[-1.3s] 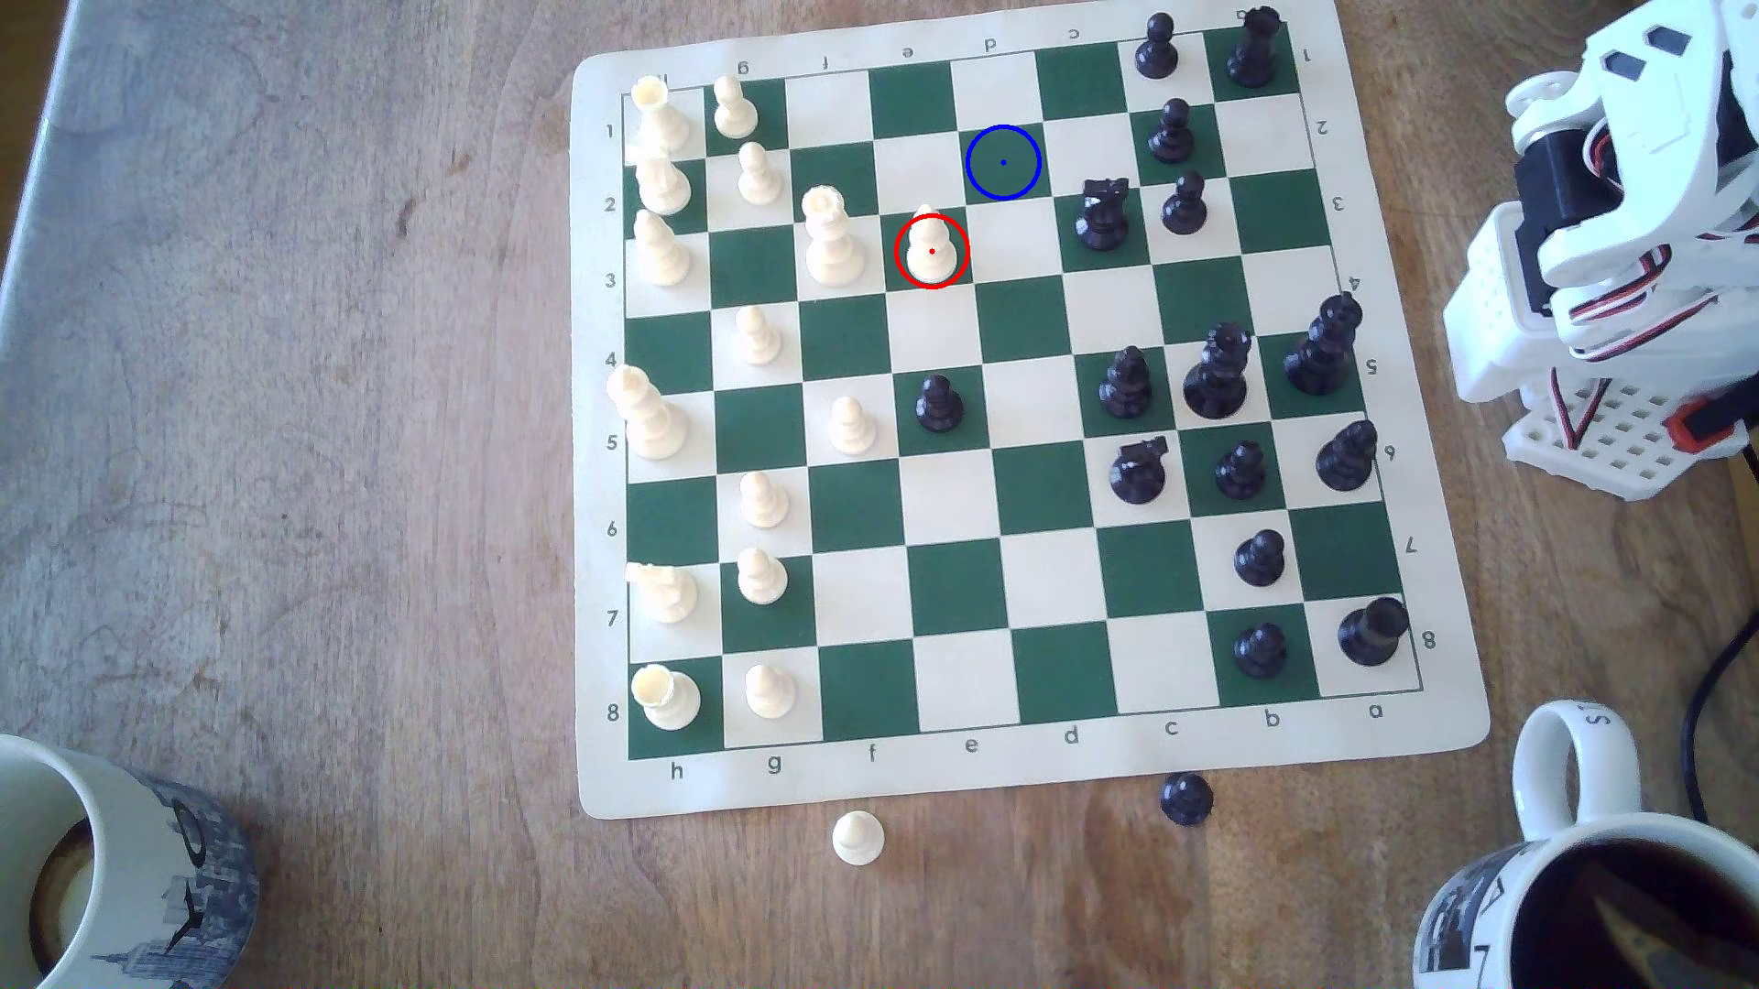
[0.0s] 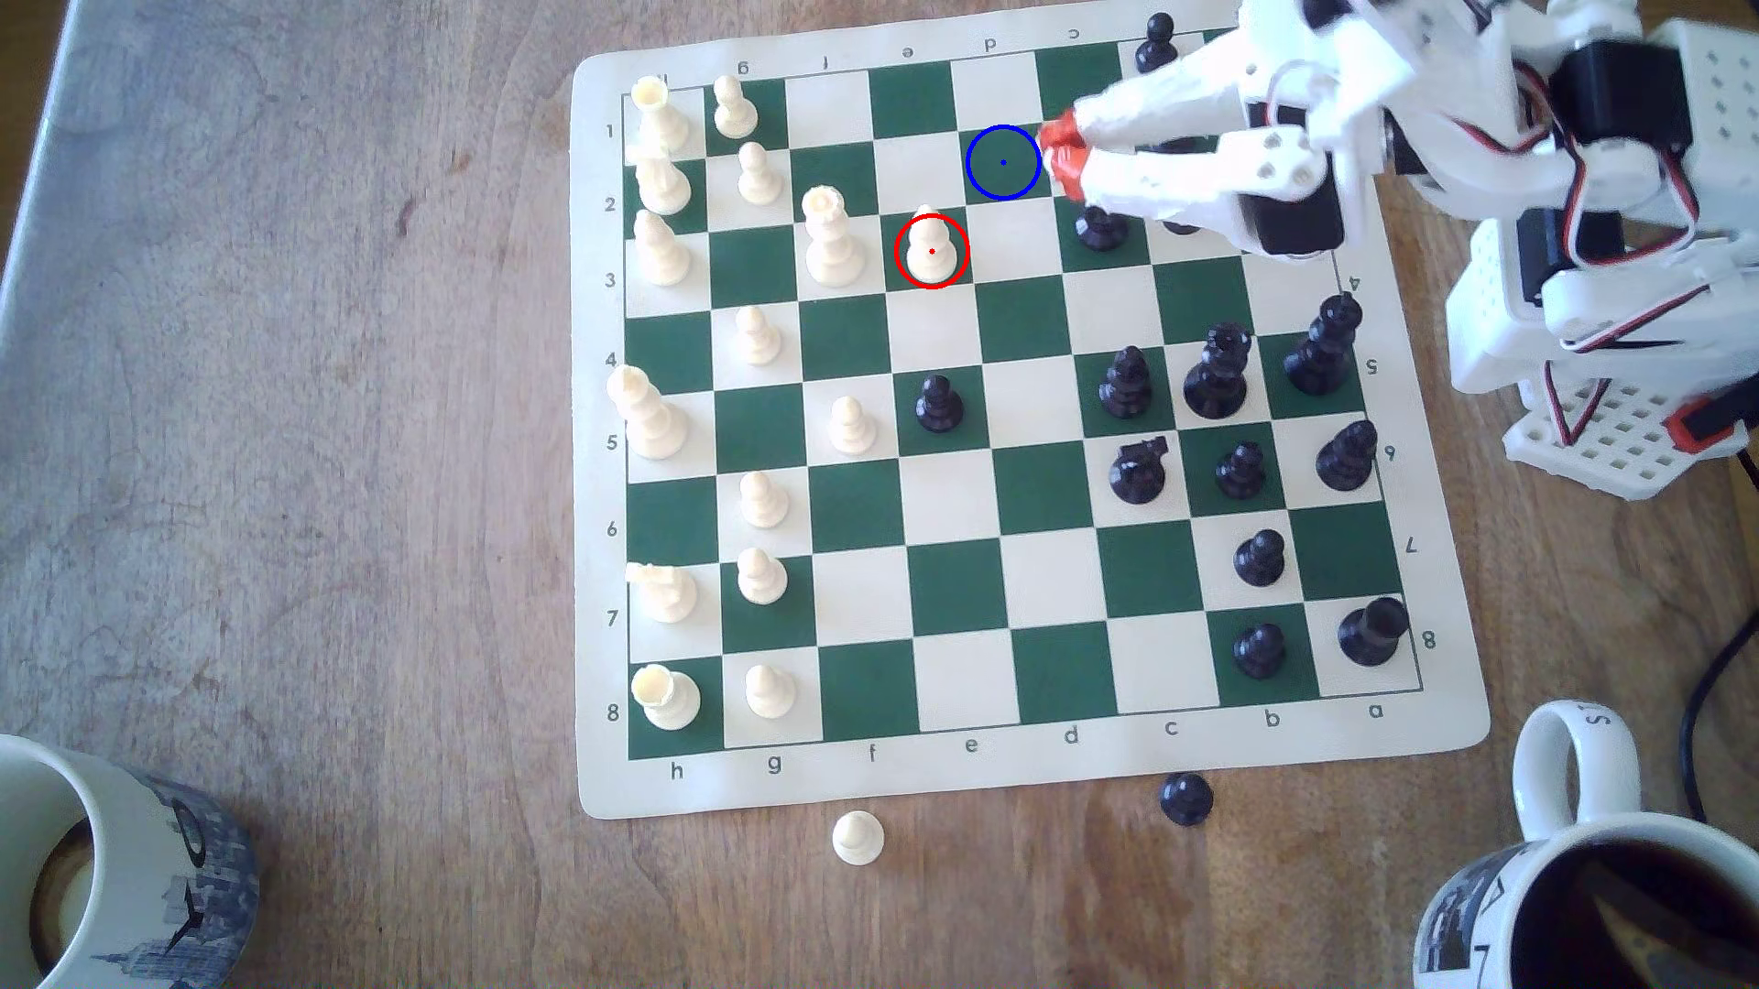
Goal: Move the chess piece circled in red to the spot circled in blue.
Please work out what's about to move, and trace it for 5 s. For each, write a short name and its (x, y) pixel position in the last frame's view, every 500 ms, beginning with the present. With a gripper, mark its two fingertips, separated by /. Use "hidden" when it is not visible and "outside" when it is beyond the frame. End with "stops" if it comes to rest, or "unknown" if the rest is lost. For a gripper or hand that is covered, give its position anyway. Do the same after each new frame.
white chess bishop: (932, 247) (932, 247) (932, 247) (932, 247) (932, 247) (932, 247) (932, 247) (932, 247) (932, 247) (931, 220) (945, 157)
gripper: (1045, 196)/(1045, 195) (1030, 215)/(1031, 203) (964, 199)/(973, 160) (928, 196)/(939, 156) (912, 235)/(923, 196) (910, 251)/(920, 214) (888, 249)/(897, 213) (906, 256)/(914, 220) (907, 255)/(911, 234) (907, 255)/(911, 237) (927, 128)/(932, 110)

